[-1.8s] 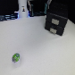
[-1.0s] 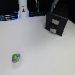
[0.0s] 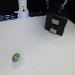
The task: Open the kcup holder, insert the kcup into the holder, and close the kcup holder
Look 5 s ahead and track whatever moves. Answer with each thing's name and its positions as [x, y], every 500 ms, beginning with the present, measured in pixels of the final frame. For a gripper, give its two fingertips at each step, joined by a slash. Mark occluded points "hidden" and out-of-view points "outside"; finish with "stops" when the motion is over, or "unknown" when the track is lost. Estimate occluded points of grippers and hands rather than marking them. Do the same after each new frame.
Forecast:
black k-cup holder drawer with silver handle: [56, 19] [56, 19] [56, 19] [56, 19] [57, 19] [57, 20] [56, 21] [56, 23] [55, 26] [54, 28] [54, 29]
robot gripper: [48, 9]/[59, 12] [51, 12]/[61, 15] [52, 16]/[62, 20] [52, 21]/[61, 24] [52, 22]/[60, 25] [52, 23]/[59, 26] [51, 25]/[59, 28] [50, 29]/[58, 31] [48, 32]/[57, 37] [46, 35]/[57, 40] [45, 37]/[56, 44]

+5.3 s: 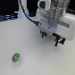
white k-cup with green lid: [16, 60] [16, 60] [16, 60] [16, 60] [16, 60] [16, 60] [16, 60] [16, 60] [16, 60] [17, 55] [22, 44]
robot gripper: [43, 38]/[56, 46] [36, 40]/[47, 51] [29, 43]/[36, 56] [22, 47]/[26, 61] [16, 52]/[15, 65] [15, 54]/[14, 67] [15, 55]/[15, 67] [16, 56]/[15, 67] [16, 57]/[15, 64] [17, 53]/[16, 59] [22, 41]/[22, 48]

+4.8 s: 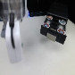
white k-cup with green lid: [19, 49] [27, 35] [38, 23] [48, 15] [55, 13] [59, 12] [59, 13] [57, 15] [56, 18] [56, 21] [56, 22]
robot gripper: [19, 47]/[18, 53] [27, 33]/[29, 40] [36, 20]/[41, 26] [45, 12]/[52, 16] [51, 11]/[59, 14] [55, 11]/[63, 14] [55, 12]/[63, 14] [54, 14]/[61, 16] [53, 17]/[60, 19] [53, 19]/[60, 22] [53, 21]/[60, 23]

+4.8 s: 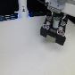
white k-cup with green lid: [56, 22] [56, 22] [55, 22] [55, 21] [55, 24] [54, 25] [54, 25] [54, 25] [54, 25] [54, 25] hidden
robot gripper: [53, 21]/[60, 23] [52, 20]/[60, 23] [52, 20]/[59, 22] [52, 20]/[59, 22] [52, 23]/[59, 25] [51, 22]/[61, 25] [52, 20]/[64, 23] [50, 25]/[63, 29] [48, 29]/[62, 35] [46, 36]/[60, 42] [46, 39]/[59, 43]

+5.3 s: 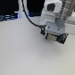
black k-cup holder drawer with silver handle: [54, 29] [55, 27] [55, 24] [56, 22] [56, 20] [56, 20] stops
robot gripper: [46, 39]/[59, 43] [49, 38]/[62, 40] [54, 34]/[65, 36] [56, 30]/[67, 30] [57, 27]/[67, 27] [58, 25]/[68, 25] [61, 24]/[70, 23] [62, 24]/[72, 24] [63, 24]/[72, 23] stops

